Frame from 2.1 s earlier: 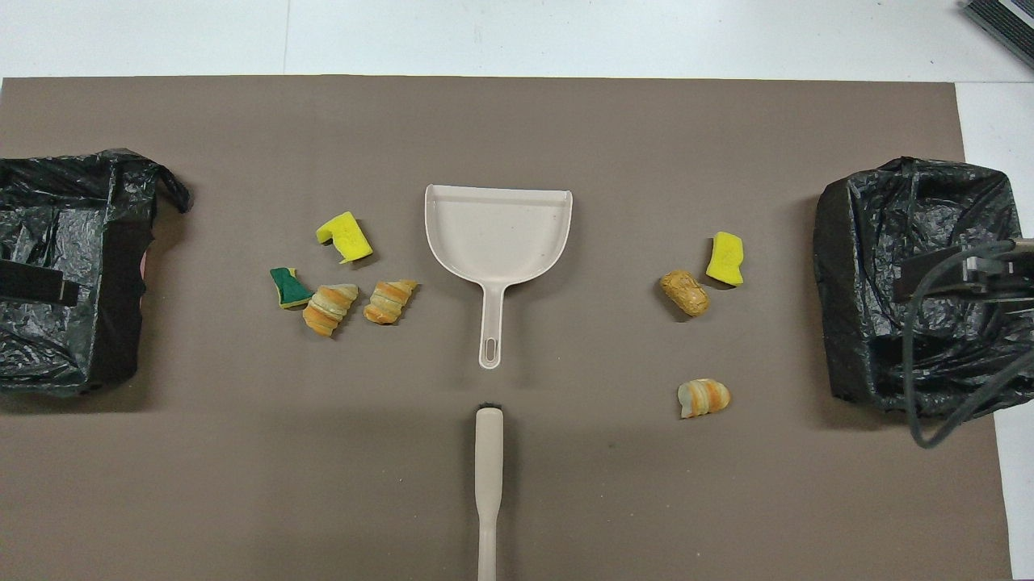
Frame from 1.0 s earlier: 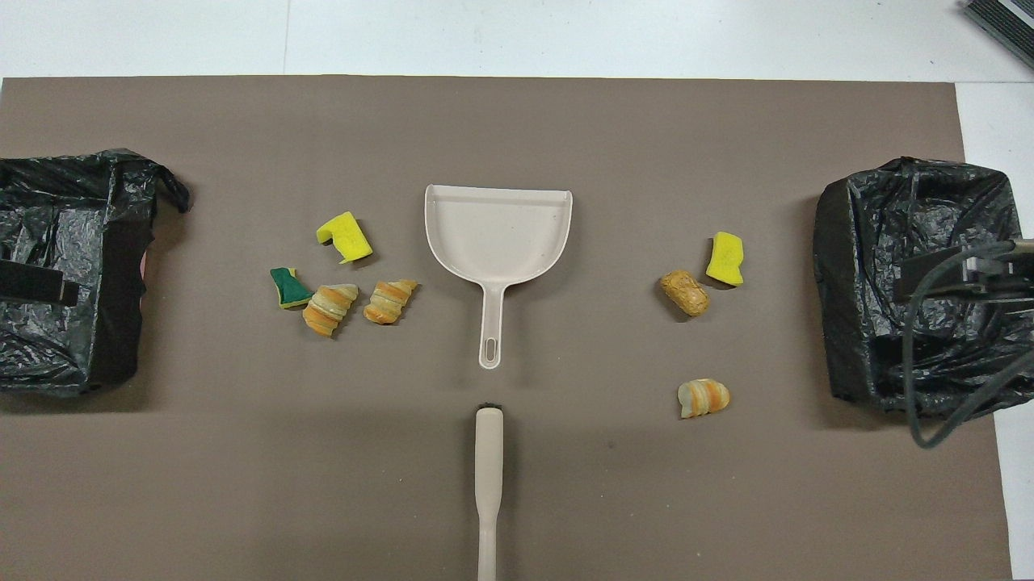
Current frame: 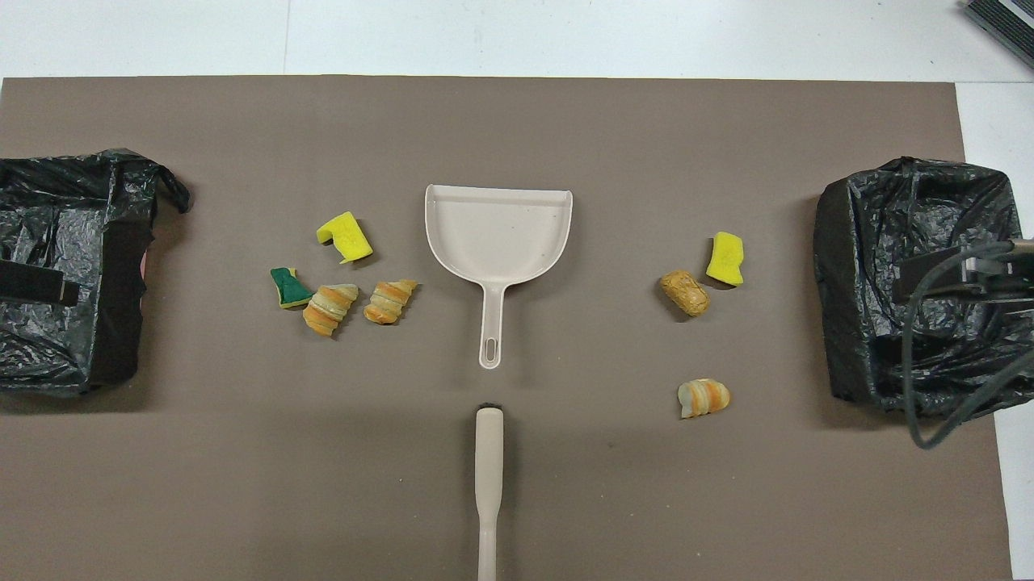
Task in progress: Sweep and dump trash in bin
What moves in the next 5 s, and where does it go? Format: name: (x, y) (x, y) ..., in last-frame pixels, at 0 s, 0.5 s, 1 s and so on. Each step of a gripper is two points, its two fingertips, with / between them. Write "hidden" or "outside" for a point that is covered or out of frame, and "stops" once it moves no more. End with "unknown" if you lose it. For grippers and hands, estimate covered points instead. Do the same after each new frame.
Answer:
beige dustpan: (498, 247) (498, 247) (498, 247) (498, 247) (498, 247) (498, 247) (498, 247) (498, 245) (513, 234) (534, 215) (538, 236)
robot's left gripper: (65, 293)/outside (65, 293)/outside (65, 293)/outside (87, 302)/outside (214, 411)/(126, 395) (315, 470)/(233, 454) (349, 501)/(270, 484) (362, 504)/(284, 488) (385, 504)/(308, 488) (413, 512)/(338, 497) (481, 532)/(412, 516)
robot's right gripper: (1006, 302)/(904, 293) (989, 294)/(888, 287) (852, 259)/(761, 253) (676, 254)/(601, 245) (572, 275)/(506, 266) (528, 286)/(472, 281) (515, 297)/(466, 294) (504, 297)/(480, 294) (513, 286)/(493, 284) (567, 259)/(545, 265) (597, 253)/(584, 270)

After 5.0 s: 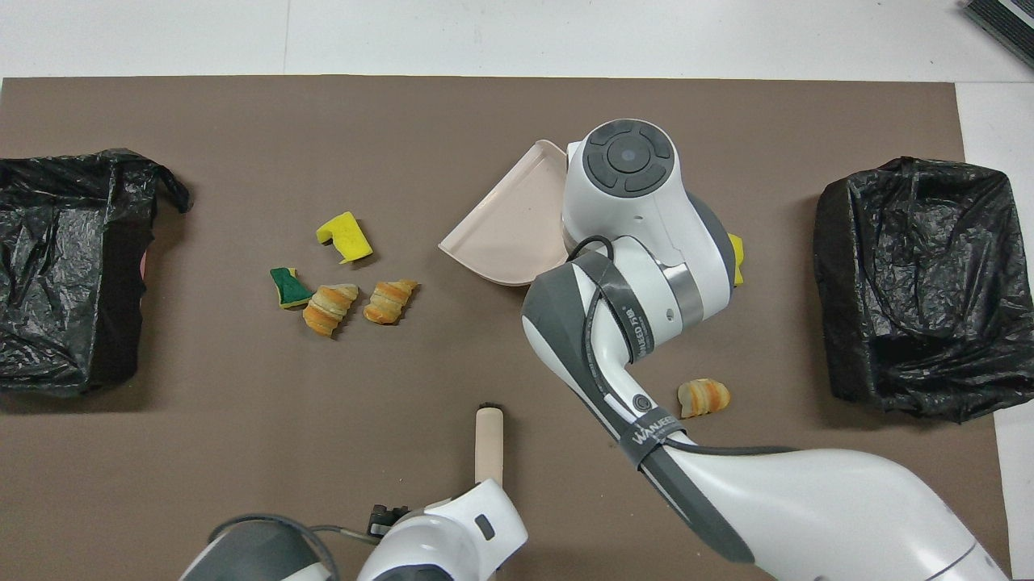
beige dustpan: (538, 236) (540, 243) (542, 247) (545, 242) (544, 242) (541, 244) (532, 249) (525, 261) stops
beige hand brush: (488, 489) (488, 489) (488, 489) (487, 489) (478, 490) (449, 492) (340, 432) (254, 373) (274, 364) (337, 350) (411, 336)
yellow sponge piece: (344, 237) (344, 237) (344, 237) (344, 237) (344, 237) (344, 237) (344, 237) (344, 237) (347, 236) (357, 233) (377, 225)
green and yellow sponge piece: (291, 287) (291, 287) (291, 287) (291, 287) (291, 287) (291, 287) (291, 287) (291, 287) (306, 283) (356, 267) (428, 248)
striped croissant piece: (330, 308) (330, 308) (330, 308) (330, 308) (330, 308) (330, 308) (330, 308) (330, 308) (341, 306) (382, 299) (457, 279)
striped croissant piece: (389, 300) (389, 300) (389, 300) (389, 300) (389, 300) (389, 300) (389, 300) (389, 300) (400, 300) (434, 301) (490, 303)
robot's left gripper: (476, 530)/(407, 515) (514, 553)/(450, 542) (515, 563)/(455, 554) (519, 556)/(462, 547) (482, 565)/(465, 563) (451, 571)/(432, 570) (355, 486)/(334, 490) (257, 424)/(237, 429) (291, 418)/(273, 421) (360, 402)/(344, 405) (427, 383)/(411, 386)

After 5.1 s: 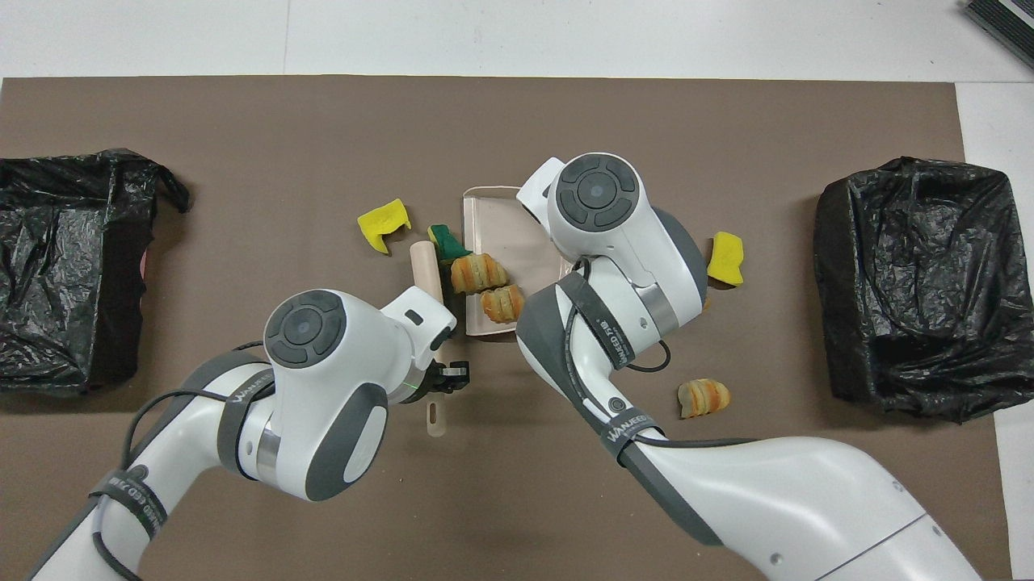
beige dustpan: (527, 260) (528, 260) (528, 260) (530, 259) (532, 259) (535, 257) (540, 253) (545, 248) (572, 236) (649, 203) (745, 209)
beige hand brush: (430, 332) (453, 321) (387, 295) (398, 293) (409, 292) (421, 301) (437, 340) (452, 379) (466, 421) (476, 472) (481, 477)
yellow sponge piece: (383, 223) (383, 223) (385, 223) (414, 223) (444, 223) (469, 223) (484, 223) (500, 223) (532, 213) (607, 179) (703, 182)
green and yellow sponge piece: (448, 244) (477, 233) (485, 224) (489, 222) (493, 221) (500, 219) (517, 215) (533, 211) (568, 198) (648, 161) (748, 166)
striped croissant piece: (478, 273) (502, 270) (494, 271) (496, 271) (497, 270) (499, 269) (504, 268) (509, 267) (534, 258) (607, 227) (701, 235)
striped croissant piece: (506, 303) (515, 300) (512, 300) (513, 300) (514, 299) (517, 298) (523, 295) (529, 292) (556, 283) (633, 259) (727, 272)
robot's left gripper: (445, 383)/(429, 385) (467, 382)/(450, 383) (383, 350)/(365, 349) (315, 313)/(298, 311) (345, 320)/(329, 317) (425, 355)/(409, 350) (430, 386)/(413, 381) (432, 400)/(412, 400) (487, 504)/(467, 504) (480, 538)/(463, 537) (487, 546)/(469, 545)
robot's right gripper: (586, 241)/(587, 261) (588, 240)/(589, 261) (588, 240)/(589, 261) (589, 240)/(591, 260) (592, 239)/(593, 260) (593, 240)/(594, 260) (596, 239)/(597, 259) (598, 236)/(599, 256) (623, 218)/(623, 239) (723, 188)/(722, 211) (843, 199)/(842, 225)

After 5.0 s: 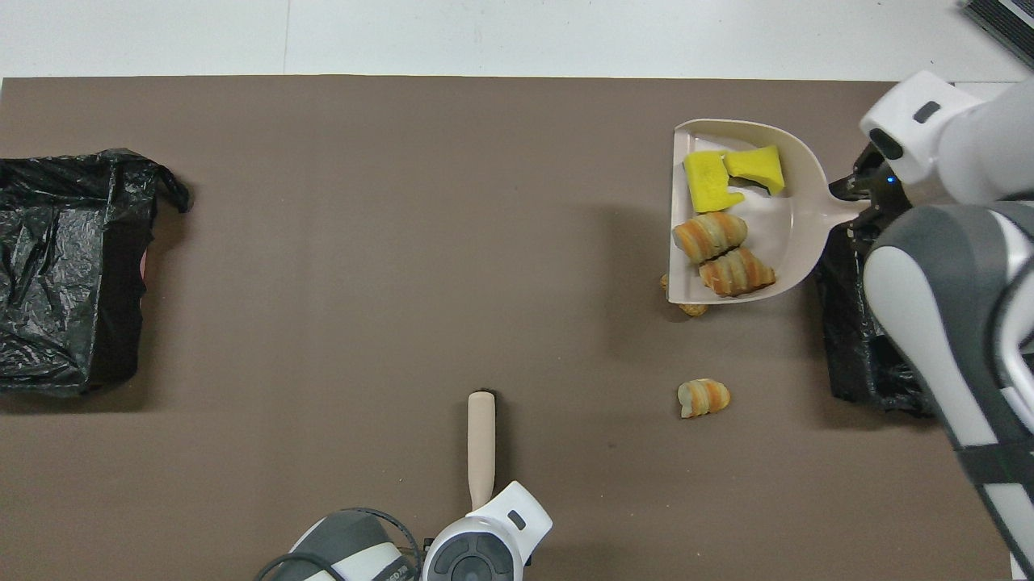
beige dustpan: (753, 210) (884, 260) (992, 293) (1032, 295) (1032, 292) (1032, 289) (1032, 282) (1032, 275) (1017, 263) (932, 234) (812, 202)
yellow sponge piece: (711, 182) (841, 230) (955, 262) (1004, 268) (983, 276) (962, 285) (952, 284) (953, 275) hidden (953, 273) (953, 273)
green and yellow sponge piece: (756, 166) (889, 216) (992, 247) hidden hidden (998, 266) (991, 264) (980, 240) hidden hidden hidden
striped croissant piece: (709, 236) (843, 287) (957, 319) (1003, 322) (982, 323) (962, 325) (952, 326) stops
striped croissant piece: (735, 273) (870, 322) (983, 354) (1020, 357) (980, 360) (940, 362) (921, 363) stops
robot's left gripper: (487, 546)/(470, 545) (502, 536)/(454, 536) (482, 448)/(417, 454) (414, 379)/(343, 384) (325, 339)/(253, 342) (236, 313)/(159, 313) (142, 302)/(59, 299) (91, 304)/(2, 300) (86, 333)/outside (72, 352)/outside (76, 347)/outside
robot's right gripper: (855, 203)/(854, 228) (990, 250)/(991, 276) outside outside outside outside outside outside outside outside (899, 223)/(882, 247)

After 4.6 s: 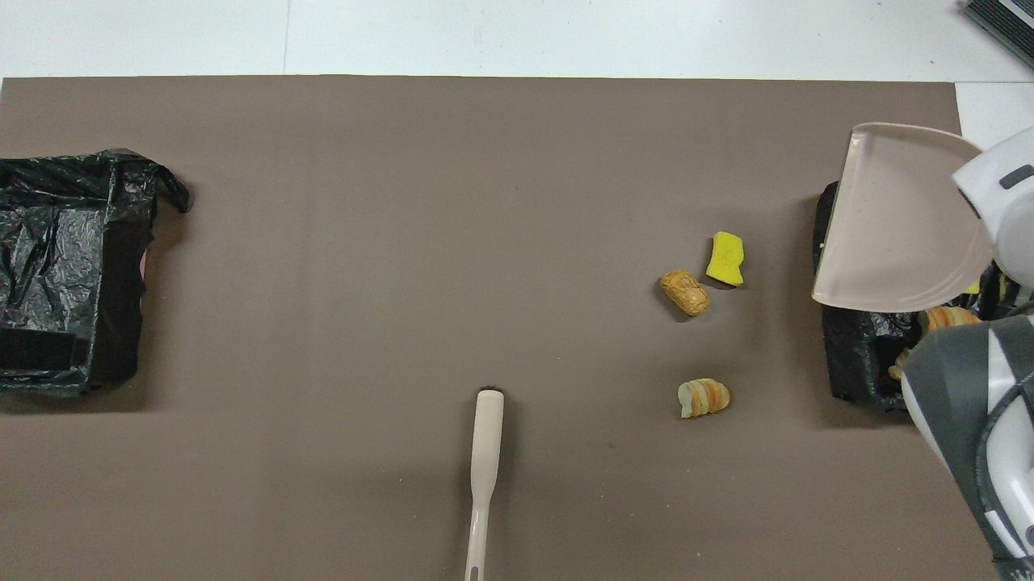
beige dustpan: (911, 228) (789, 196) (668, 168) (573, 199) (485, 230) (466, 248) (466, 251) stops
robot's left gripper: (75, 350)/outside (76, 346)/outside (77, 347)/outside (78, 347)/outside (80, 347)/outside (80, 348)/outside (80, 347)/outside (79, 340)/outside (79, 338)/outside (79, 337)/outside (113, 254)/(11, 254)
robot's right gripper: (1032, 221)/(1023, 250) (869, 219)/(851, 242) (714, 219)/(691, 232) (557, 253)/(535, 257) (487, 287)/(466, 288) (470, 307)/(449, 308) (476, 301)/(455, 302) (474, 301)/(453, 302) (479, 298)/(454, 299) (483, 295)/(441, 296) (501, 371)/(456, 374)

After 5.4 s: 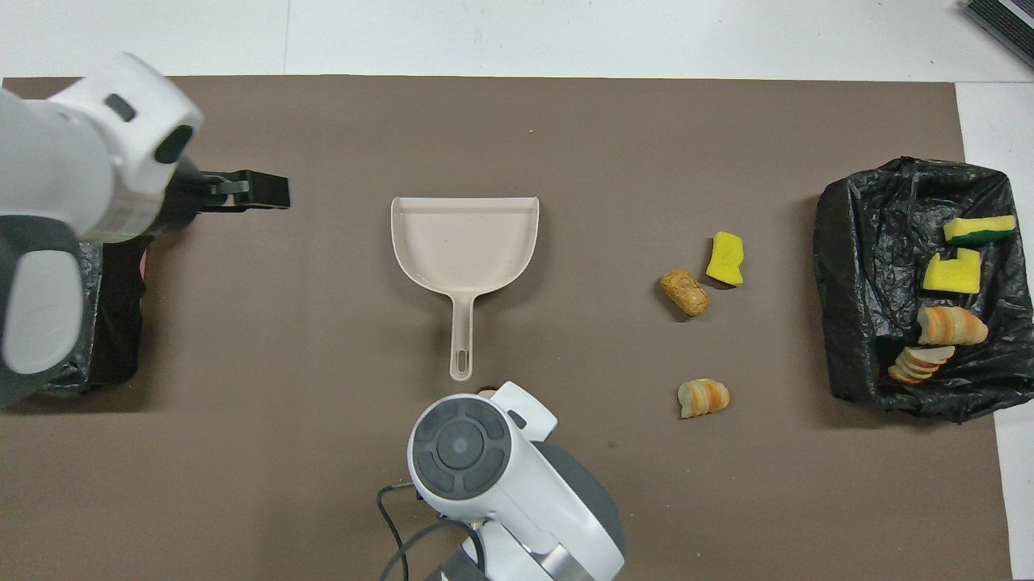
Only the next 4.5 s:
beige dustpan: (465, 258) (465, 258) (465, 258) (465, 258) (464, 255) (456, 247) (458, 273) (461, 300) (468, 323) (465, 347)
beige hand brush: (483, 476) (483, 476) (483, 476) (484, 476) (502, 471) (589, 456) (643, 461) (696, 467) (691, 444) (626, 393)
striped croissant piece: (703, 397) (703, 397) (703, 397) (703, 397) (703, 397) (703, 397) (703, 397) (703, 397) (690, 386) (654, 350)
robot's left gripper: (271, 197)/(189, 202) (416, 235)/(347, 233) (479, 308)/(418, 303) (478, 335)/(429, 331) (460, 331)/(441, 328) (412, 315)/(395, 304) (371, 335)/(359, 317) (381, 360)/(370, 342) (379, 363)/(372, 343) (376, 375)/(371, 355)
robot's right gripper: (519, 479)/(456, 485) (519, 556)/(459, 554) (497, 562)/(446, 557) (482, 557)/(465, 555) (496, 548)/(479, 545) (580, 531)/(562, 524) (661, 537)/(643, 529) (699, 541)/(682, 531) (663, 513)/(648, 503) (600, 440)/(585, 431)

